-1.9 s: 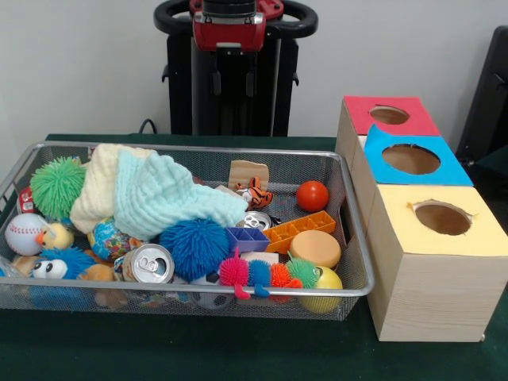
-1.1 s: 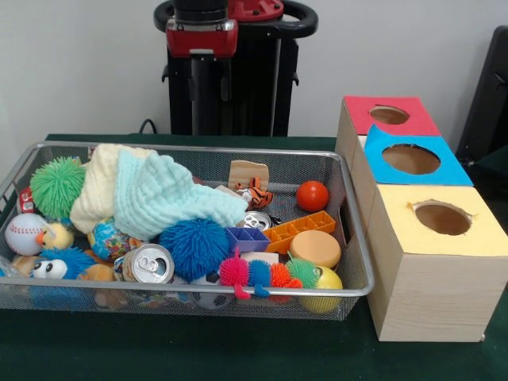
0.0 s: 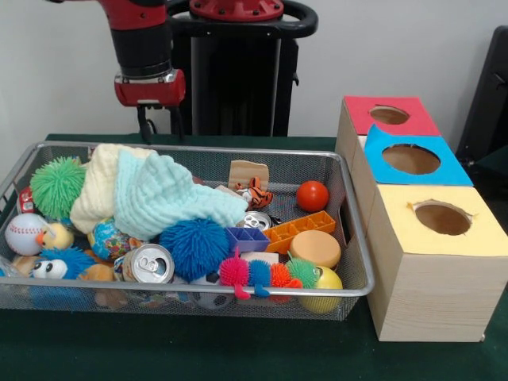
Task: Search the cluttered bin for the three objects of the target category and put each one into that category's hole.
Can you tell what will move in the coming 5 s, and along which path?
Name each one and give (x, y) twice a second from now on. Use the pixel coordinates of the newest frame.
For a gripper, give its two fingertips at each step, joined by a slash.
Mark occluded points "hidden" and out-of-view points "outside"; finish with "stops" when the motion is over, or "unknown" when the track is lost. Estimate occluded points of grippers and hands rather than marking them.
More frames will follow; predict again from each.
gripper: (175, 141)/(152, 142) (171, 153)/(146, 153) (169, 168)/(143, 169) (153, 169)/(128, 169) (144, 167)/(120, 167) (146, 144)/(123, 144) (162, 124)/(141, 126) (167, 132)/(145, 133) (199, 138)/(176, 139) (180, 144)/(157, 142) (154, 135)/(130, 132)

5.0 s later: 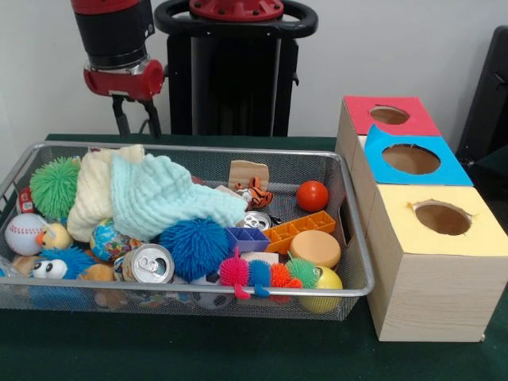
mint blue cloth: (167, 198) (165, 204) (164, 211) (163, 210) (162, 210) (159, 204) (159, 176) (179, 158) (247, 150) (305, 144) (312, 157)
cream cloth: (102, 190) (102, 191) (98, 202) (97, 205) (95, 208) (98, 199) (105, 177) (132, 164) (209, 151) (272, 139) (283, 152)
gripper: (153, 136)/(129, 133) (147, 172)/(122, 169) (144, 209)/(117, 205) (135, 229)/(116, 226) (120, 227)/(120, 227) (119, 218)/(118, 217) (115, 131)/(115, 131) (141, 101)/(141, 101) (226, 90)/(226, 90) (297, 77)/(297, 77) (316, 88)/(316, 88)

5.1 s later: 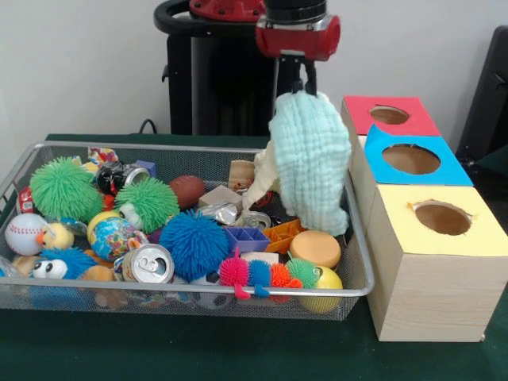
mint blue cloth: (311, 160) (271, 180) (269, 178) (250, 142) (221, 91) (199, 80) (195, 103) (216, 129) (261, 137) (281, 152) (274, 175)
cream cloth: (283, 156) (251, 173) (249, 171) (240, 125) (220, 64) (194, 53) (189, 72) (209, 98) (254, 109) (269, 129) (255, 161)
gripper: (300, 104)/(299, 104) (245, 134)/(244, 134) (241, 139)/(241, 139) (241, 75)/(241, 75) (225, 7)/(224, 7) outside (189, 18)/(188, 18) (216, 55)/(215, 55) (263, 59)/(263, 59) (280, 80)/(280, 80) (256, 121)/(256, 121)

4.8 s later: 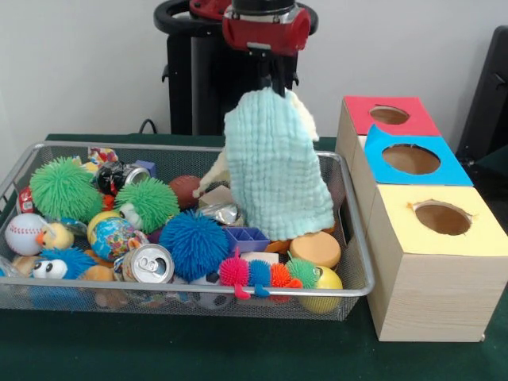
mint blue cloth: (276, 166) (272, 184) (283, 191) (294, 193) (299, 194) stops
cream cloth: (260, 148) (249, 173) (257, 182) (262, 187) (258, 192) stops
gripper: (269, 100)/(268, 99) (252, 136)/(251, 136) (273, 156)/(273, 156) (295, 159)/(295, 159) (304, 160)/(279, 155) (296, 154)/(271, 149) (297, 81)/(271, 77) (260, 70)/(232, 64) (182, 70)/(149, 64) (135, 67)/(95, 63) (136, 59)/(93, 55)

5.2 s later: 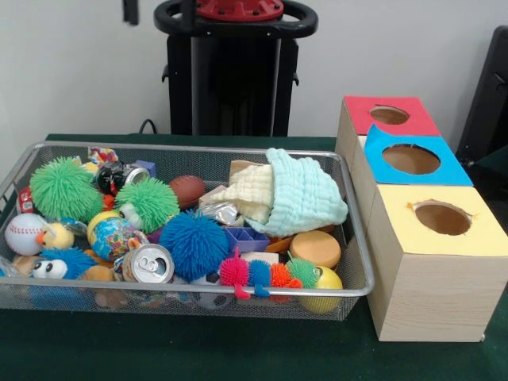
gripper: (189, 12)/(146, 9) outside (124, 48)/(89, 46) (110, 97)/(79, 96) (120, 138)/(90, 139) (107, 154)/(75, 156) (73, 212)/(36, 216) (60, 294)/(17, 302) outside outside outside

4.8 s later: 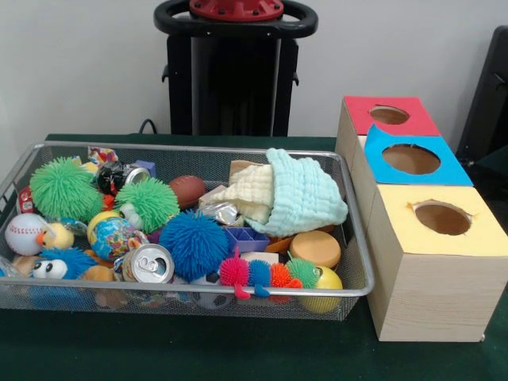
gripper: outside outside (20, 200)/outside (72, 174)/(32, 181) (67, 202)/(26, 210) (68, 247)/(28, 255) (54, 250)/(15, 257) (35, 254)/outside (18, 276)/outside (14, 303)/outside (11, 306)/outside

